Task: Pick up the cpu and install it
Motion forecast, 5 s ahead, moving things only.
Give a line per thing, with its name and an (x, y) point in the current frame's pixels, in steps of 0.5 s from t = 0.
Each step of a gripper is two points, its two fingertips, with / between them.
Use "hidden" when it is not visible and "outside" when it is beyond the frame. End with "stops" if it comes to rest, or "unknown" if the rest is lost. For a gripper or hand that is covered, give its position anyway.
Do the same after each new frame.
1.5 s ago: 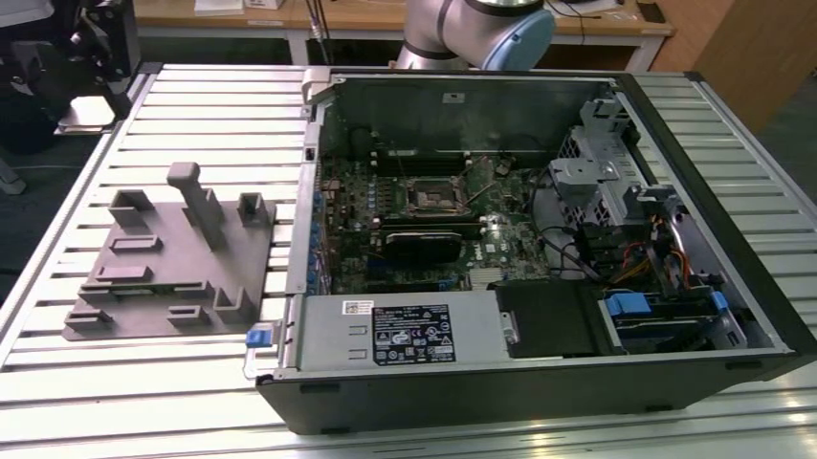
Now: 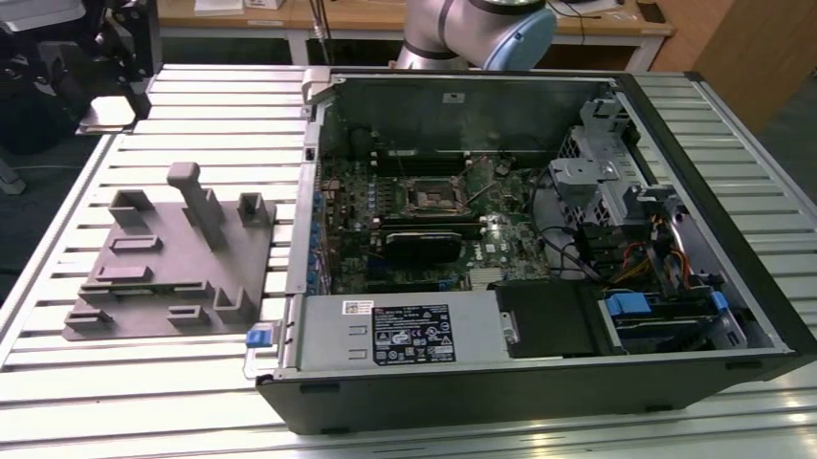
square silver CPU: (108, 113) (115, 113) (122, 113) (129, 113) (135, 113) (142, 113) (147, 113) (153, 113) (157, 113) (162, 113) (168, 113)
gripper: (149, 129)/(98, 129) (156, 129)/(105, 129) (162, 129)/(111, 129) (167, 129)/(117, 129) (173, 129)/(123, 129) (179, 129)/(128, 129) (184, 129)/(134, 129) (190, 128)/(139, 129) (194, 128)/(144, 129) (199, 128)/(150, 129) (204, 128)/(155, 129)

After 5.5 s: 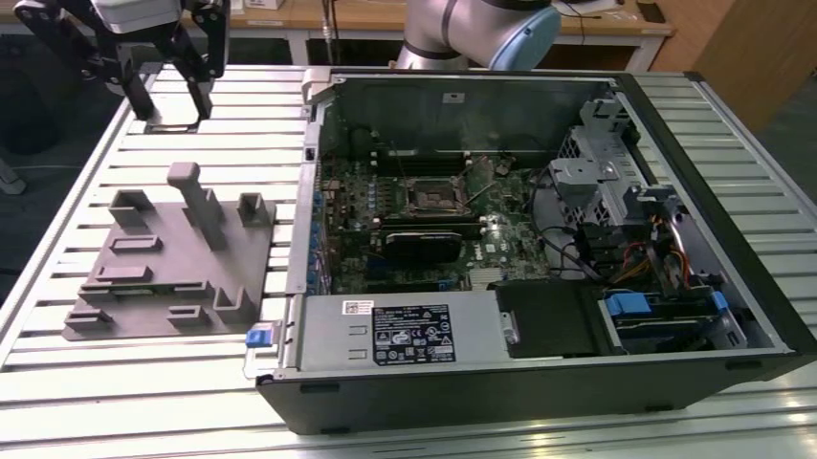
square silver CPU: (174, 113) (179, 113) (184, 113) (189, 113) (196, 113) (200, 113) (204, 113) (209, 113) (219, 113) (231, 113) (244, 113)
gripper: (210, 128)/(160, 129) (215, 128)/(165, 129) (220, 128)/(170, 129) (225, 128)/(175, 129) (230, 128)/(181, 129) (234, 128)/(185, 129) (238, 128)/(189, 129) (244, 128)/(195, 129) (253, 128)/(205, 129) (264, 128)/(216, 129) (276, 128)/(228, 129)

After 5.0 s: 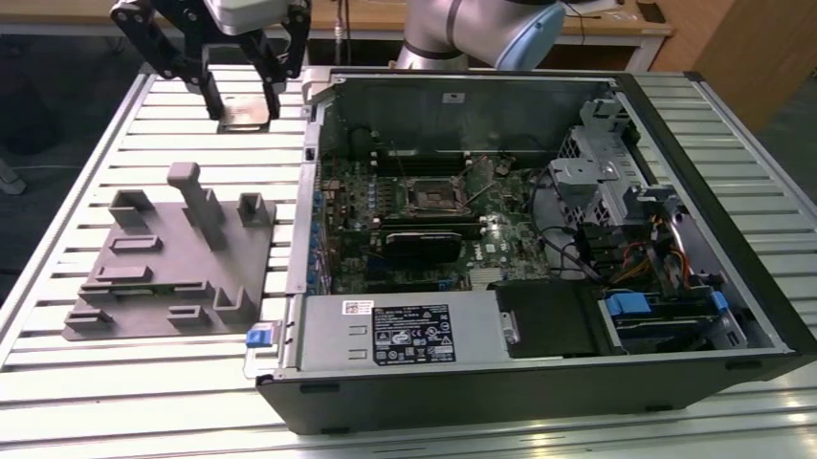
square silver CPU: (244, 113) (250, 113) (257, 113) (262, 113) (267, 113) (271, 113) (275, 113) (279, 113) (282, 113) (286, 113) (289, 113)
gripper: (276, 128)/(228, 129) (282, 128)/(234, 129) (287, 128)/(240, 129) (292, 128)/(245, 129) (298, 128)/(250, 129) (303, 128)/(255, 129) (306, 128)/(258, 129) (309, 128)/(261, 129) (312, 128)/(265, 129) stops

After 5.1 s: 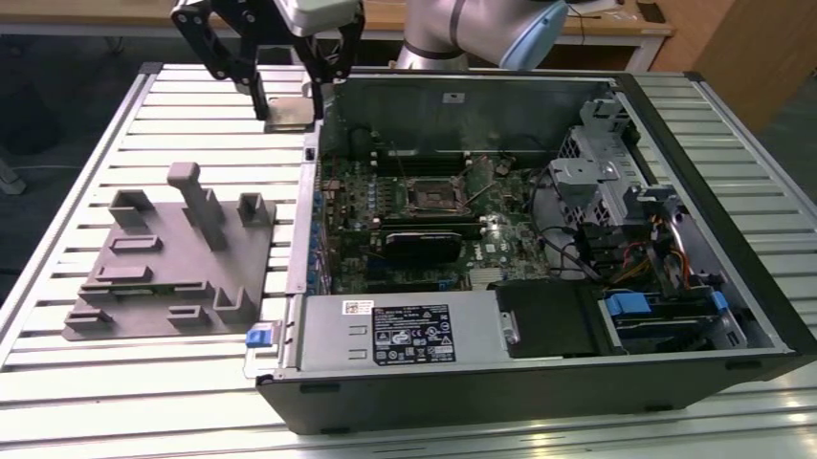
square silver CPU: (290, 113) (293, 113) (297, 113) (301, 113) (305, 113) (313, 113) (322, 113) (330, 113) (339, 112) (347, 112) (352, 112)
gripper: (318, 128)/(271, 129) (322, 128)/(275, 129) (326, 128)/(279, 129) (329, 128)/(282, 129) (334, 128)/(287, 129) (338, 128)/(291, 129) (347, 127)/(300, 128) (357, 126)/(311, 127) (364, 126)/(319, 127) (371, 126)/(325, 127) (377, 126)/(332, 127)

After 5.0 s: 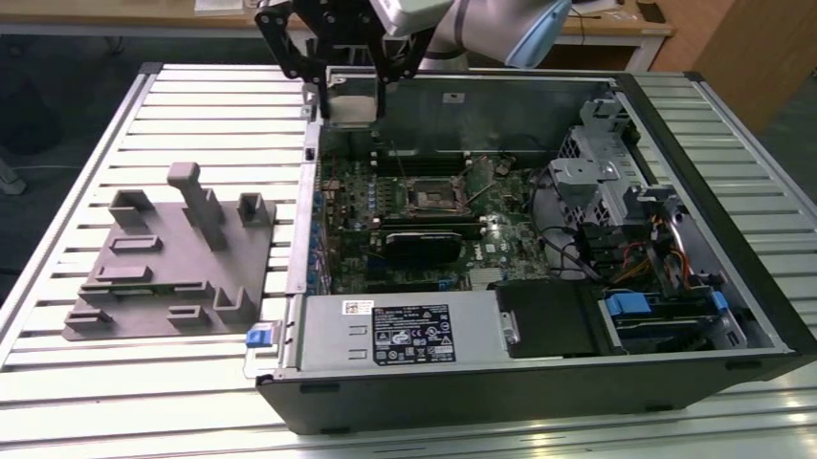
square silver CPU: (352, 112) (359, 112) (365, 112) (370, 112) (375, 112) (381, 112) (387, 112) (393, 112) (400, 112) (406, 112) (412, 112)
gripper: (377, 126)/(332, 127) (382, 126)/(337, 127) (388, 126)/(343, 127) (393, 126)/(348, 127) (398, 126)/(354, 127) (403, 126)/(359, 127) (409, 126)/(365, 127) (415, 126)/(370, 127) (420, 126)/(376, 126) (426, 126)/(382, 126) (432, 126)/(388, 126)

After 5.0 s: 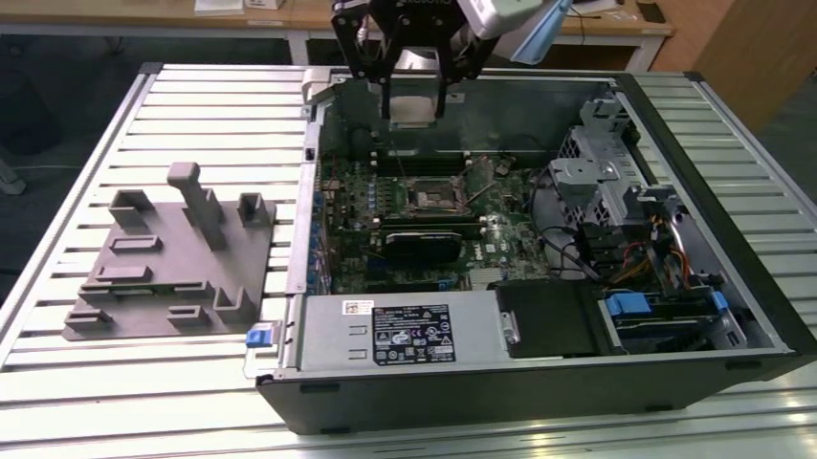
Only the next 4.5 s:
square silver CPU: (412, 112) (419, 112) (426, 109) (431, 107) (437, 104) (442, 103) (447, 101) (451, 100) (457, 99) (462, 99)
gripper: (432, 126)/(388, 126) (438, 125)/(394, 126) (444, 122)/(401, 123) (450, 120)/(407, 121) (454, 118)/(412, 119) (459, 116)/(417, 117) (464, 115)/(422, 115) (468, 113)/(426, 114) (472, 113)/(431, 113) (479, 112)/(438, 113)

